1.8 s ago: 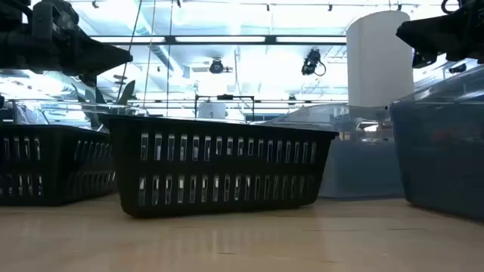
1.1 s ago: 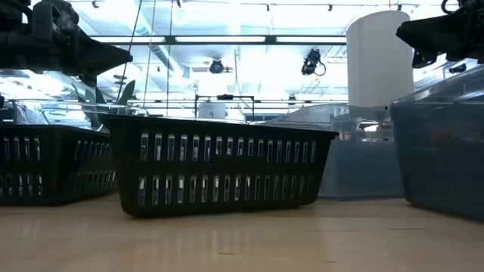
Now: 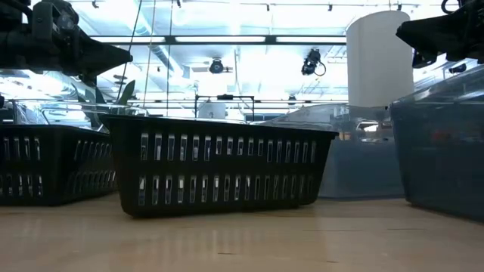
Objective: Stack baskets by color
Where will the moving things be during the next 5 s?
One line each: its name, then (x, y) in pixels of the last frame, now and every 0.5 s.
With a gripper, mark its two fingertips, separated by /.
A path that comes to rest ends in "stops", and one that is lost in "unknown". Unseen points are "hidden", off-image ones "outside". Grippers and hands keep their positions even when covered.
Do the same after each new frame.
robot's right gripper: (399, 30)/(394, 33) (397, 26)/(393, 28) outside/(395, 6) (386, 18)/(386, 22) (376, 42)/(376, 45) (366, 58)/(366, 61) (360, 78)/(359, 81) (373, 75)/(369, 83) (460, 82)/(442, 96) outside/(472, 135) outside/(481, 168)

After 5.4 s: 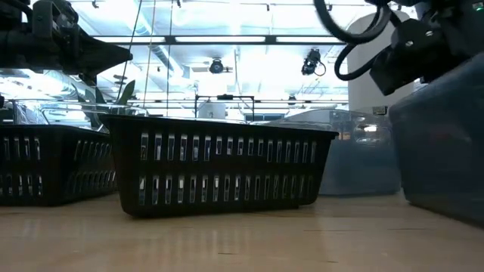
translucent gray bin: (448, 144) (456, 45) (411, 58) (380, 90) (373, 97) (375, 103) (384, 127) (389, 143) stops
robot's right gripper: outside outside (413, 74)/(413, 74) (392, 97)/(392, 97) (385, 104)/(385, 104) (386, 114)/(386, 114) (391, 129)/(391, 129) (400, 132)/(400, 134) (364, 110)/(363, 113) (335, 89)/(333, 94) (325, 76)/(317, 85)

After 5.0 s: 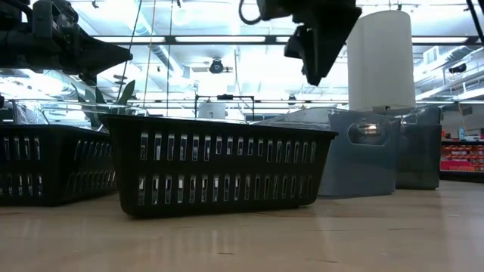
translucent gray bin: (389, 144) (389, 144) (389, 144) (389, 144) (396, 144) (420, 147) stops
translucent gray bin: (330, 153) (330, 153) (330, 153) (330, 153) (333, 150) (342, 128) (330, 64) (353, 36) (400, 55) (413, 86) (417, 107)
translucent gray bin: (390, 157) (390, 157) (390, 157) (390, 157) (396, 157) (420, 156) stops
robot's right gripper: (325, 76)/(317, 85) (351, 94)/(336, 102) (361, 113)/(344, 118) (358, 166)/(340, 164) (358, 181)/(347, 179) (366, 160)/(365, 160) (356, 63)/(356, 63) (365, 10)/(365, 10) (413, 52)/(412, 52) (428, 101)/(427, 101) (420, 113)/(419, 113)

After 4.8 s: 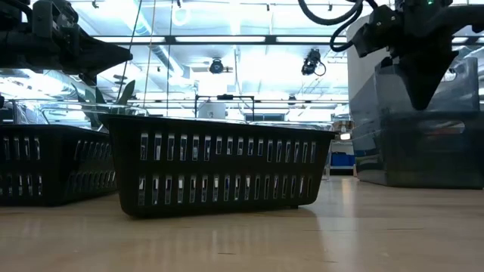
translucent gray bin: (420, 147) (422, 147) (429, 147) stops
translucent gray bin: (416, 106) (420, 114) (428, 130) (431, 136) stops
translucent gray bin: (420, 156) (422, 156) (429, 156) stops
clear plastic bin: (206, 149) (206, 149) (206, 149) (206, 149) (206, 149) (206, 149) (206, 149) (206, 149) (206, 145) (210, 126) (218, 97)
robot's right gripper: (422, 109)/(422, 109) (420, 112)/(417, 113) (397, 81)/(394, 84) (330, 111)/(327, 113) (246, 101)/(244, 103) (210, 100)/(207, 100) (200, 118)/(198, 118) (197, 138)/(196, 136) (199, 141)/(199, 141) (202, 121)/(201, 120) (210, 84)/(210, 84)

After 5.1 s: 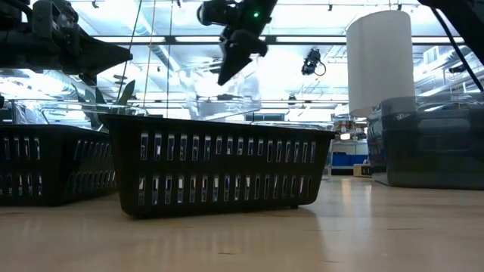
clear plastic bin: (221, 89) (251, 87) (281, 101) (291, 122) (293, 138) stops
robot's left gripper: (131, 57)/(130, 54) (131, 57)/(130, 54) (131, 57)/(130, 54) (131, 57)/(130, 54) (131, 57)/(130, 54) (131, 57)/(130, 54) (131, 53)/(130, 49) (140, 51)/(139, 49) (131, 72)/(128, 63) (102, 95)/(94, 86) (108, 107)/(98, 101)
robot's right gripper: (220, 82)/(220, 82) (254, 75)/(254, 75) (288, 88)/(288, 88) (293, 103)/(292, 103) (287, 87)/(285, 89) (293, 54)/(290, 57) (332, 48)/(327, 53) (359, 54)/(352, 60) (375, 57)/(366, 64) (380, 66)/(371, 73) (381, 67)/(372, 74)

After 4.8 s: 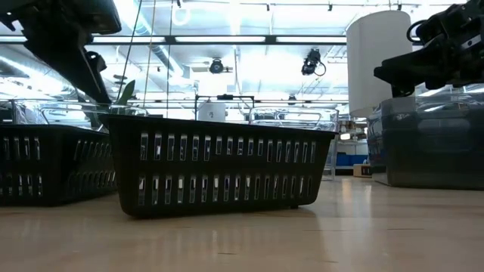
clear plastic bin: (293, 138) (293, 138) (293, 138) (293, 138) (293, 138) (293, 138) (293, 138) (291, 137) (277, 137) (263, 136) (254, 136)
clear plastic bin: (80, 141) (80, 141) (94, 141) (138, 120) (206, 80) (250, 66) (276, 72) (282, 85) (271, 99) (261, 114) (255, 122)
clear plastic bin: (295, 150) (295, 150) (295, 150) (295, 150) (295, 150) (295, 150) (295, 150) (292, 150) (278, 150) (263, 150) (255, 150)
robot's left gripper: (111, 102)/(101, 94) (100, 129)/(91, 129) (106, 136)/(105, 137) (150, 105)/(150, 105) (217, 66)/(217, 66) (260, 53)/(260, 53) (288, 56)/(288, 56) (292, 72)/(292, 72) (262, 90)/(262, 90) (249, 82)/(244, 81) (173, 99)/(163, 98)

